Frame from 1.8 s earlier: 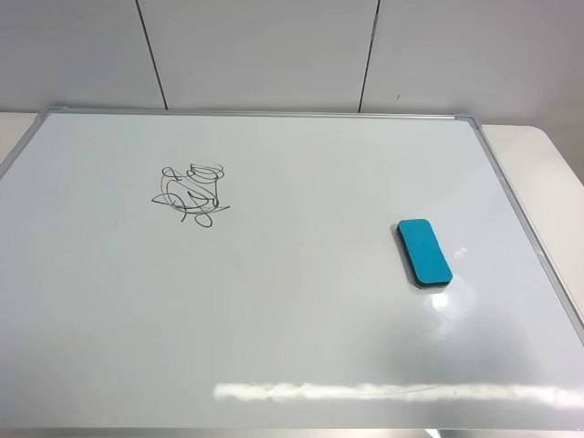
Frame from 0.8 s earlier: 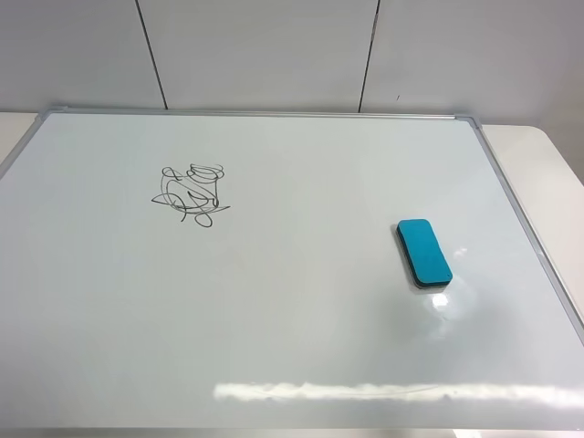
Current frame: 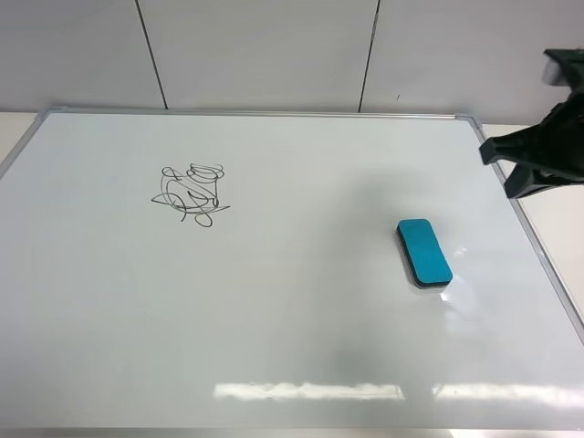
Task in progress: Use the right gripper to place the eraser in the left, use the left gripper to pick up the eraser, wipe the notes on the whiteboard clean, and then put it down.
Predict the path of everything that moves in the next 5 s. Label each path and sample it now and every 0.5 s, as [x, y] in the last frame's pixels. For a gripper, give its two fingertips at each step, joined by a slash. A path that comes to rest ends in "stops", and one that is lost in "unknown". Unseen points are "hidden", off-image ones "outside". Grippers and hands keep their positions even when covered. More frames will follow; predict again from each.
teal whiteboard eraser: [424, 253] [424, 253] [424, 253] [424, 253] [398, 256] [318, 260] [225, 264] [168, 267] [149, 267] [133, 267] [152, 257]
right gripper: [508, 197]/[514, 194] [431, 233]/[438, 231] [427, 246]/[433, 244] [423, 257]/[429, 255] [396, 259]/[402, 258] [317, 264]/[323, 262] [223, 268]/[230, 266] [164, 269]/[171, 269] [144, 270]/[152, 269] [127, 270]/[137, 270] [88, 261]/[157, 249]

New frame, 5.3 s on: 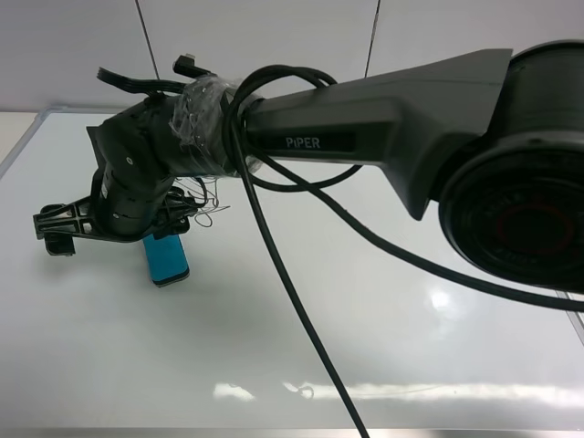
right gripper: [64, 255]/[170, 236] [83, 246]/[188, 219] [211, 168]/[312, 123] [299, 129]/[412, 76] outside outside outside outside outside outside outside

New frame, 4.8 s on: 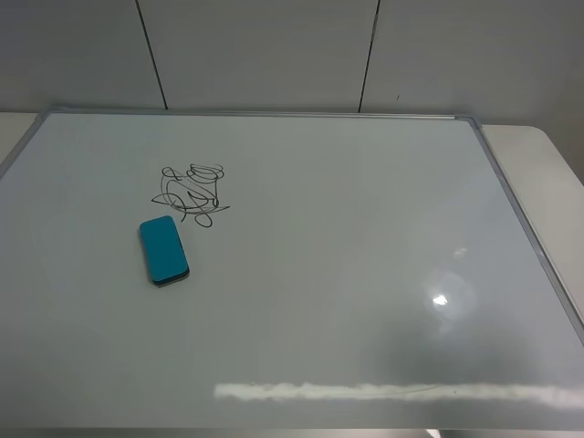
left gripper: outside outside outside outside [62, 224]/[154, 214] [91, 228]/[175, 219] [108, 244]/[186, 234] [118, 249]/[194, 238] [120, 253]/[195, 242] [133, 251]/[184, 244] [153, 243]/[189, 240]

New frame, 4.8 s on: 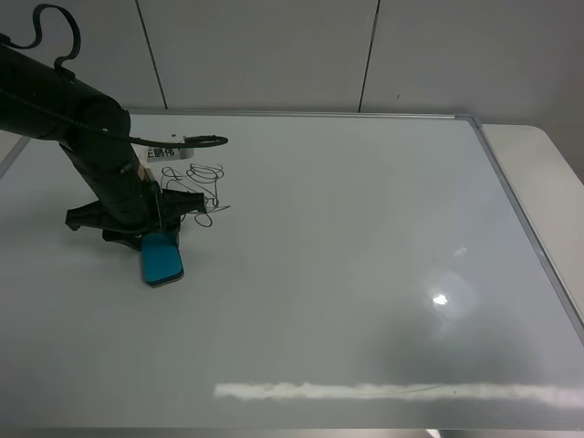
teal whiteboard eraser: [161, 253] [186, 239] [210, 226] [203, 218] [146, 197] [192, 204] [232, 209] [193, 193] [146, 174] [180, 179] [239, 186]
left gripper: [141, 250]/[177, 245] [167, 234]/[202, 234] [194, 219]/[226, 224] [188, 211]/[219, 220] [132, 191]/[161, 198] [178, 196]/[208, 205] [219, 201]/[248, 211] [178, 187]/[208, 194] [131, 170]/[159, 175] [166, 173]/[194, 180] [225, 179]/[253, 188]

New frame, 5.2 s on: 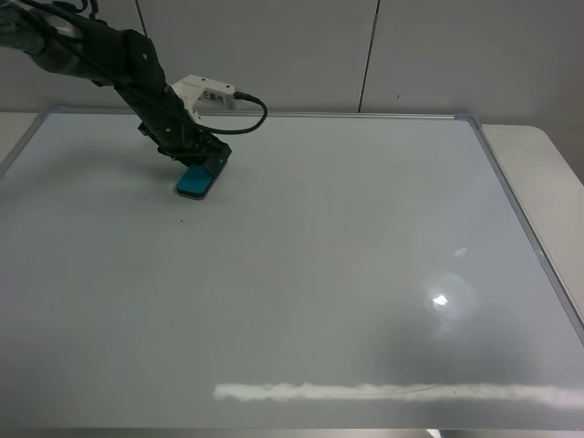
teal whiteboard eraser: [203, 173] [159, 165] [235, 179] [199, 172] [165, 172] [150, 191] [176, 214] [216, 231] [124, 221] [72, 227] [57, 238]
left gripper: [188, 168]/[216, 176] [145, 160]/[172, 166] [222, 172]/[249, 183] [185, 166]/[213, 174] [151, 166]/[180, 173] [135, 186]/[166, 192] [161, 210]/[193, 215] [201, 226]/[234, 231] [108, 214]/[141, 223] [53, 218]/[91, 227] [38, 231]/[77, 237]

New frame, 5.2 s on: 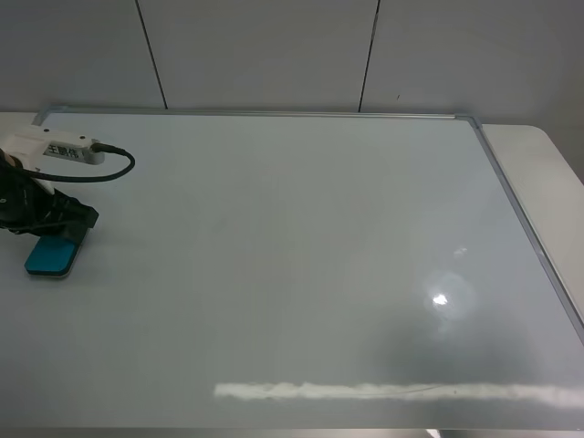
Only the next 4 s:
left gripper: [41, 237]/[79, 243] [47, 241]/[86, 246] [31, 240]/[102, 251] [13, 179]/[76, 191] outside outside outside outside outside

